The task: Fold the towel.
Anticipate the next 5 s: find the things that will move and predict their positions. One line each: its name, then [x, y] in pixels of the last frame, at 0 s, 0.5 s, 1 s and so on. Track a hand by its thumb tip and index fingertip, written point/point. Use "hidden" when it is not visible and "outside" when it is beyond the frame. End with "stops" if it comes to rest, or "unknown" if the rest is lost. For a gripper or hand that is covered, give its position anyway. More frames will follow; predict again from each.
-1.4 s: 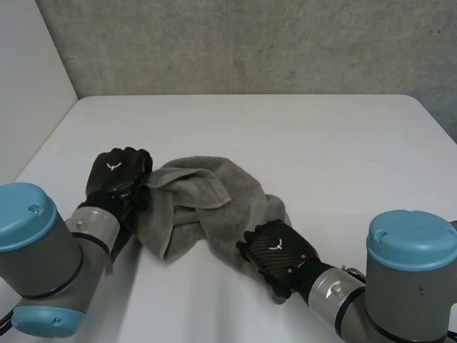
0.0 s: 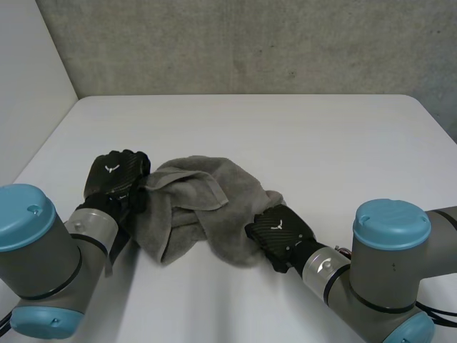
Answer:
gray towel: [202, 210] [200, 205] [198, 201] [196, 198] [196, 199] [200, 206] [195, 214] [191, 221] [188, 214] [211, 165] [202, 104]
left black-gloved robot hand: [143, 194]/[147, 177] [140, 188]/[144, 154] [137, 181]/[140, 131] [164, 183]/[181, 131] [167, 189]/[179, 169] [136, 256]/[155, 227] [169, 231]/[185, 207] [202, 206]/[214, 187] [178, 152]/[189, 129] [105, 87]/[112, 72] outside
right black-gloved robot hand: [266, 256]/[250, 237] [295, 220]/[282, 204] [323, 185]/[313, 171] [336, 171]/[327, 158] [334, 181]/[326, 168] [334, 182]/[326, 170] [328, 189]/[319, 177] [322, 196]/[313, 184] [328, 178]/[318, 167] [347, 102]/[335, 91] outside

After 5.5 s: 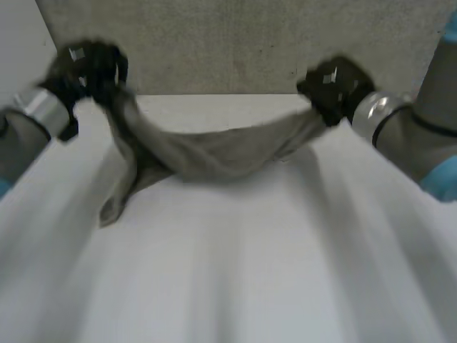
gray towel: [205, 149] [213, 171] [216, 185] stops
left black-gloved robot hand: [114, 95]/[124, 80] [110, 169]/[127, 134] [111, 219]/[134, 174] [112, 233]/[136, 192] [101, 243]/[122, 204] [94, 243]/[115, 206] [92, 238]/[111, 204] [90, 238]/[109, 202] [92, 257]/[118, 200] [93, 249]/[115, 200] [93, 241]/[111, 201]
right black-gloved robot hand: [323, 116]/[310, 100] [327, 177]/[312, 162] [329, 215]/[313, 201] [328, 221]/[311, 207] [326, 225]/[309, 210] [325, 226]/[308, 212] [325, 227]/[308, 214] [325, 228]/[308, 215] [324, 229]/[308, 217] [324, 231]/[307, 218] [323, 233]/[307, 220]

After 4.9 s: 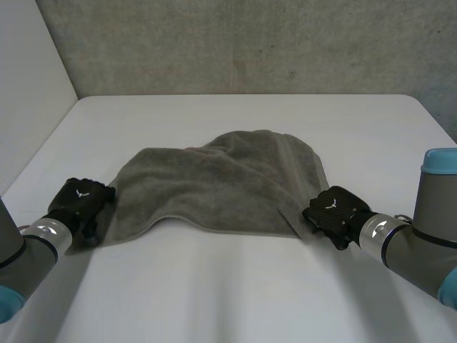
gray towel: [214, 187] [216, 187] [216, 188] [234, 131] [218, 84] [209, 72] [226, 180] [233, 204] [238, 206] [239, 202] [239, 202]
left black-gloved robot hand: [94, 242]/[112, 199] [93, 236]/[109, 207] [86, 209]/[96, 190] [49, 91]/[56, 71] outside outside [99, 190]/[110, 175] [101, 199]/[111, 183] [108, 190]/[118, 174] [117, 185]/[128, 144] [129, 199]/[144, 135]
right black-gloved robot hand: [323, 233]/[307, 219] [323, 234]/[307, 221] [329, 217]/[313, 204] [431, 54]/[416, 39] [395, 29]/[380, 17] [366, 41]/[350, 32] [366, 175]/[349, 160] [380, 186]/[363, 173] [374, 177]/[359, 163] [368, 167]/[351, 132] [377, 194]/[354, 149]

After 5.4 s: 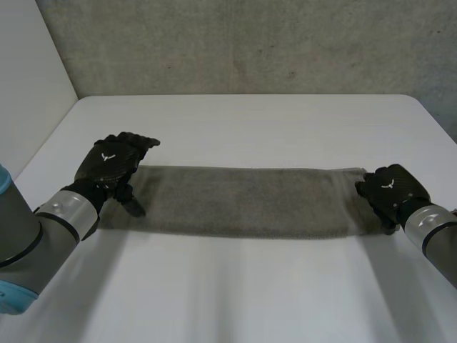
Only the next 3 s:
gray towel: [239, 202] [307, 207] [301, 210] [271, 212] [263, 213] [252, 214] [235, 215]
left black-gloved robot hand: [141, 214]/[159, 143] [141, 211]/[157, 138] [140, 210]/[156, 136] [144, 213]/[161, 139] [156, 221]/[175, 146] [164, 217]/[185, 140] [160, 202]/[179, 121]
right black-gloved robot hand: [386, 230]/[360, 191] outside [233, 190]/[213, 166] [279, 204]/[251, 166] [329, 227]/[299, 185] [306, 226]/[286, 199] [261, 204]/[242, 177]

